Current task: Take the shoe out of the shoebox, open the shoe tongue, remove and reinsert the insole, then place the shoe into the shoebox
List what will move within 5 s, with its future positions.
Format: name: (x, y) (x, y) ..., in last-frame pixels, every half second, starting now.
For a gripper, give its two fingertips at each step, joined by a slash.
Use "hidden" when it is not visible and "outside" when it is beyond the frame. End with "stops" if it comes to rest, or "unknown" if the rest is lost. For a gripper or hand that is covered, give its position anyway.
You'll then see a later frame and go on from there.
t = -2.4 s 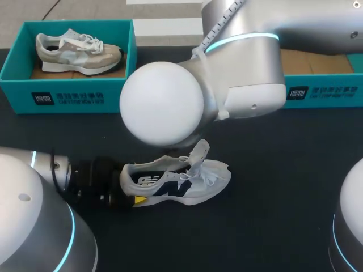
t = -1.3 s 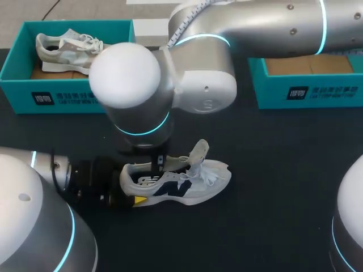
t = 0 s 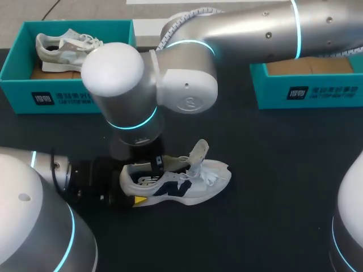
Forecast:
black insole: (176, 181) (176, 181) (176, 181) (175, 181) (175, 181) (173, 179) (171, 176) (164, 171) (160, 168) stops
robot's right gripper: (160, 168)/(160, 168) (161, 174)/(161, 174) (165, 178)/(164, 171) (164, 180)/(162, 171) (163, 185)/(163, 184) (166, 182)/(166, 181) (172, 169)/(172, 168) (160, 158)/(160, 157) (152, 157)/(151, 154) (152, 163)/(147, 139) (156, 165)/(150, 135)

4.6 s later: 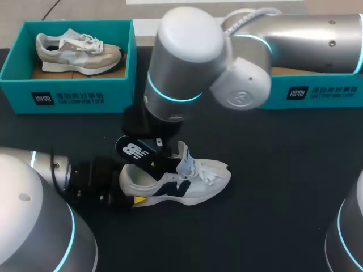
black insole: (159, 167) (159, 167) (159, 167) (159, 167) (159, 167) (159, 167) (159, 167) (158, 167) (158, 166) (155, 161) (145, 143)
robot's right gripper: (155, 165)/(149, 136) (153, 164)/(150, 135) (154, 164)/(151, 137) (149, 163)/(148, 142) (151, 166)/(150, 146) (152, 164)/(150, 151) (144, 164)/(143, 158) (142, 164)/(142, 162) (144, 164)/(143, 162) (140, 158)/(140, 157) (127, 134)/(127, 133)

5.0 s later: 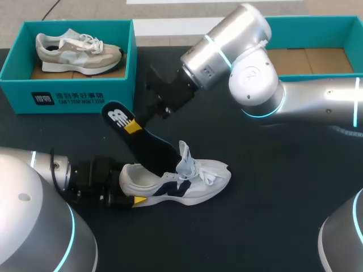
black insole: (145, 143) (136, 123) (136, 117) (139, 109) (155, 90) (169, 78) (176, 73) (189, 71) (202, 69) (209, 73) (208, 84)
robot's right gripper: (127, 134)/(127, 133) (120, 110)/(120, 109) (122, 114)/(122, 113) (128, 96)/(128, 95) (147, 74)/(147, 73) (158, 58)/(158, 58) (168, 51)/(168, 51) (191, 47)/(191, 47) (196, 42)/(196, 42) (209, 43)/(209, 43) (206, 50)/(206, 50)

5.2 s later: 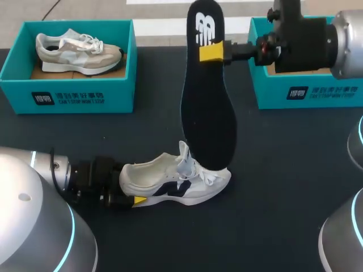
black insole: (208, 88) (212, 100) (214, 101) stops
robot's left gripper: (145, 176)/(145, 200) (145, 176)/(145, 200) (144, 176)/(145, 200) (136, 175)/(136, 202) (130, 169)/(130, 196) (129, 164)/(129, 192) (127, 156)/(128, 183) (133, 155)/(130, 183) (132, 157)/(131, 185) (138, 151)/(139, 180) (147, 140)/(148, 168)
robot's right gripper: (199, 58)/(199, 58) (204, 69)/(204, 69) (207, 70)/(207, 71) stops

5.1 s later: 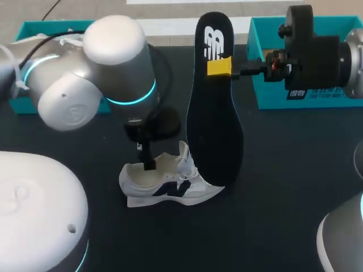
white sneaker with black logo: (176, 181) (176, 181) (176, 182) (176, 182) (175, 178) (171, 176) (171, 163) (183, 168) (187, 172) (190, 177) (192, 178)
robot's left gripper: (151, 141)/(152, 169) (160, 154)/(162, 171) (167, 165)/(168, 173) (169, 172)/(169, 173) (172, 166)/(172, 167) (172, 166)/(171, 166) (178, 155)/(177, 155) (191, 160)/(190, 160) (198, 165)/(197, 165) (200, 173)/(199, 173) (214, 164)/(194, 161)

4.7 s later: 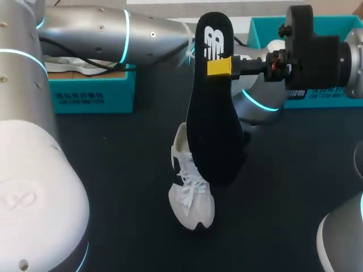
black insole: (215, 102) (215, 102) (217, 99) (245, 84) (259, 80) (255, 80) (255, 80) (250, 77) (239, 71) (226, 71) (210, 76)
robot's left gripper: (205, 174)/(197, 172) (219, 154)/(191, 151) (220, 130)/(189, 131) (213, 106)/(180, 111) (204, 80)/(170, 90) (199, 73)/(168, 89) (198, 69)/(170, 88) (191, 58)/(172, 83) (190, 57)/(180, 84) (190, 60)/(182, 88) (197, 69)/(192, 96)
robot's right gripper: (207, 72)/(207, 72) (207, 72)/(207, 72) (208, 70)/(208, 71) (242, 50)/(242, 51) (267, 42)/(267, 43) (258, 49)/(258, 50) (263, 45)/(263, 46) (256, 49)/(256, 50) (240, 42)/(240, 43) (231, 48)/(231, 49) (210, 52)/(210, 53)

